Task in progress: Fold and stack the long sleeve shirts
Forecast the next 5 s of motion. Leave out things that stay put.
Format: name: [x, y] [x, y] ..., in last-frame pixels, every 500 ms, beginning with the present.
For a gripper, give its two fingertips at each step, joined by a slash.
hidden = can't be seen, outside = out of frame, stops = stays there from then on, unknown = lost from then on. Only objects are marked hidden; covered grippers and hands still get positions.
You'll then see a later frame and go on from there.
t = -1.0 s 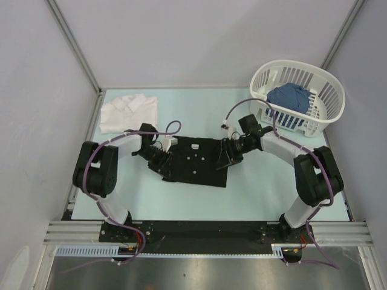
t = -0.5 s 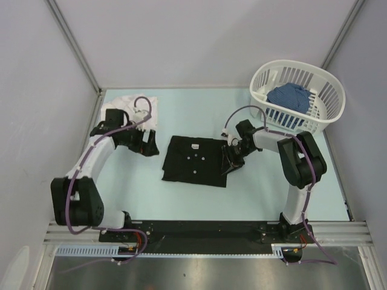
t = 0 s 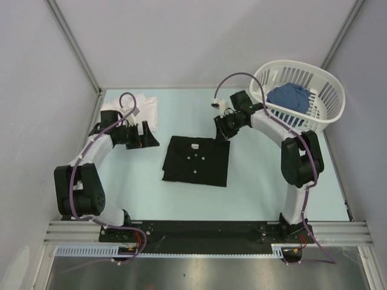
black folded button shirt: [197, 161] [197, 161] [197, 161] [197, 161] [197, 161] [197, 160] [198, 159] [192, 146] [175, 116] [157, 101] [154, 101]
robot's left gripper: [145, 146]/[159, 144] [145, 162]/[157, 154] [147, 165]/[157, 155] [158, 164]/[167, 154] [154, 165]/[163, 154] [159, 167]/[167, 156] [169, 166]/[176, 154] [178, 155]/[178, 155] [158, 103]/[158, 103] [148, 101]/[148, 101] [146, 96]/[146, 96]
robot's right gripper: [216, 142]/[219, 140] [169, 176]/[170, 170] [164, 181]/[164, 180] [166, 168]/[166, 167] [164, 184]/[164, 174] [167, 176]/[167, 176] [166, 170]/[166, 170] [166, 171]/[167, 162] [178, 161]/[186, 144] [186, 153]/[195, 137] [189, 152]/[199, 136]

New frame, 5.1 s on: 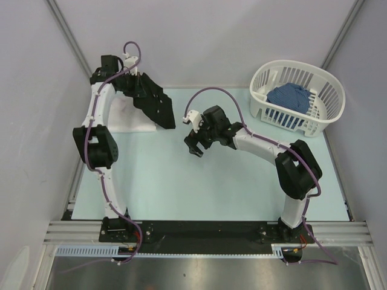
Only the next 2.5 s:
black folded button shirt: [154, 101] [149, 99] [140, 97] [133, 106] [128, 111] [128, 111]
robot's left gripper: [146, 95]/[146, 95] [144, 91]/[144, 91] [134, 89]/[134, 89] [121, 101]/[122, 102] [99, 102]/[113, 106] [105, 93]/[123, 98]
robot's right gripper: [190, 152]/[200, 136] [192, 152]/[201, 136] [192, 152]/[201, 136] [192, 152]/[201, 136] [192, 152]/[201, 135] [210, 129]/[223, 114]

